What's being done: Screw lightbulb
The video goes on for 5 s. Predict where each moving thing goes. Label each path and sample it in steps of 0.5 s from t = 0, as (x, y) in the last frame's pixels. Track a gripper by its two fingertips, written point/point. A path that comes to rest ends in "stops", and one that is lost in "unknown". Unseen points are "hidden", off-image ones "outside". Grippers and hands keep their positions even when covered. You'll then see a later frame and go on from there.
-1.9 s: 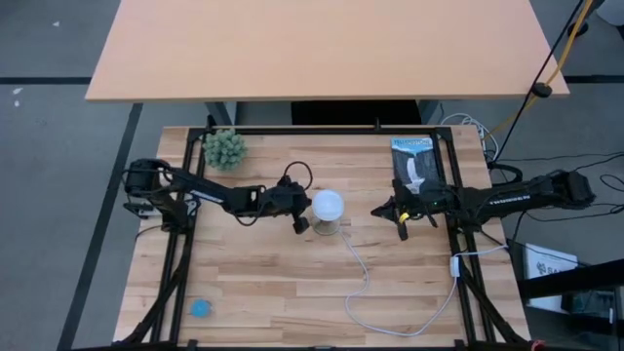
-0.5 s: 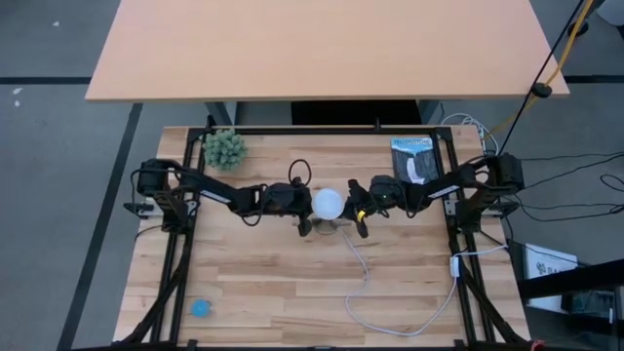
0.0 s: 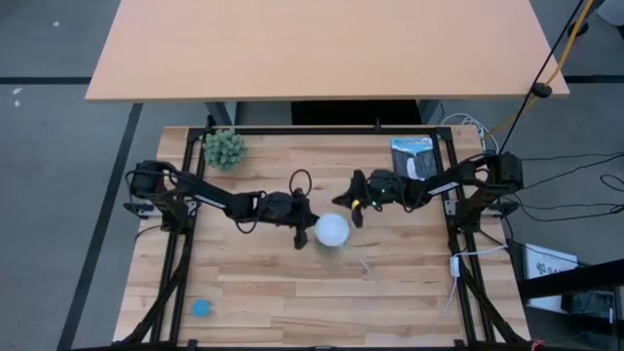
white lightbulb: (331, 230) (332, 232) (332, 233) (325, 211) (327, 197) (328, 194) (328, 194) (325, 183) (320, 169) (315, 155) (312, 150)
round metal lamp base: (330, 242) (330, 245) (331, 246) (324, 223) (326, 213) stops
robot's left gripper: (324, 222)/(324, 222) (319, 223)/(319, 223) (317, 219)/(317, 219) (317, 214)/(317, 214) (313, 203)/(313, 203) (322, 195)/(322, 195) (323, 196)/(323, 196) (325, 215)/(325, 215) (324, 216)/(324, 216) (321, 212)/(321, 212) (281, 207)/(281, 207)
robot's right gripper: (333, 199)/(333, 199) (348, 214)/(348, 214) (339, 247)/(339, 247) (333, 226)/(333, 226) (339, 214)/(339, 214) (336, 209)/(336, 209) (333, 203)/(333, 203) (334, 192)/(334, 192) (335, 196)/(335, 196) (347, 196)/(347, 196) (381, 194)/(381, 194)

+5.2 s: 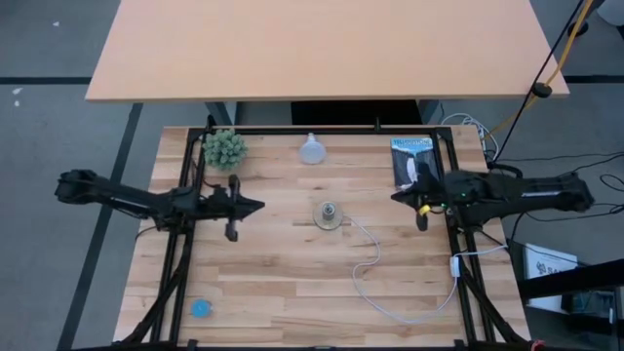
robot's left gripper: (267, 205)/(267, 205) (252, 200)/(252, 200) (244, 190)/(244, 190) (240, 180)/(240, 180) stops
robot's right gripper: (391, 197)/(391, 197) (392, 200)/(392, 200) (392, 200)/(392, 200) (392, 201)/(392, 201) (390, 205)/(390, 205) (384, 208)/(384, 208) (389, 205)/(389, 205) (398, 204)/(398, 204) stops

